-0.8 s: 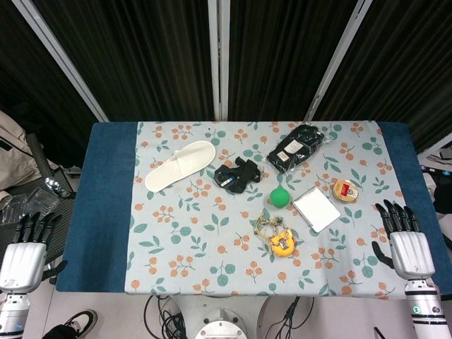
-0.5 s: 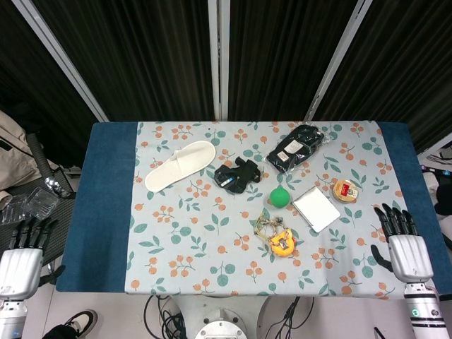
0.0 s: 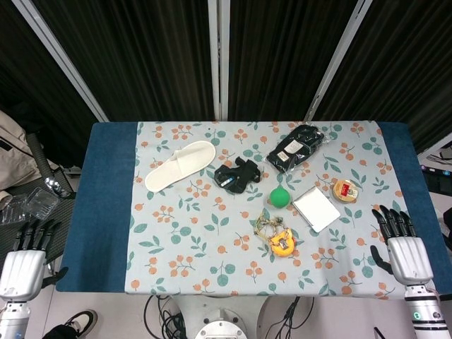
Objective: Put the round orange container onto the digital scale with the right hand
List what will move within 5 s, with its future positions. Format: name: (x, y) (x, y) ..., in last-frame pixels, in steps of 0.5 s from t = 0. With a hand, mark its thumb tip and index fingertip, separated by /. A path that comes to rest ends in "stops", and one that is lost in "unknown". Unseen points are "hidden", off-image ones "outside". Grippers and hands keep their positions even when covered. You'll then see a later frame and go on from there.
round orange container: (345, 191) (345, 191) (345, 191) (345, 191) (345, 191) (345, 191) (345, 191) (345, 191) (345, 191) (344, 190) (334, 190)
right robot hand: (371, 246)/(372, 210) (354, 244)/(346, 214) (338, 242)/(324, 216) (328, 241)/(313, 217) (325, 242)/(309, 219) (332, 235)/(317, 210) (354, 218)/(346, 188) (364, 206)/(359, 173) (351, 206)/(344, 174) (344, 204)/(338, 176) (337, 207)/(328, 177)

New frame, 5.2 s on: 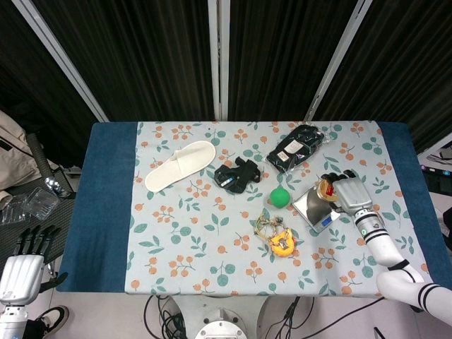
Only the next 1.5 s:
round orange container: (329, 190) (318, 198) stops
right robot hand: (334, 209)/(322, 177) (323, 218)/(309, 186) (326, 218)/(310, 180) (372, 222)/(375, 178)

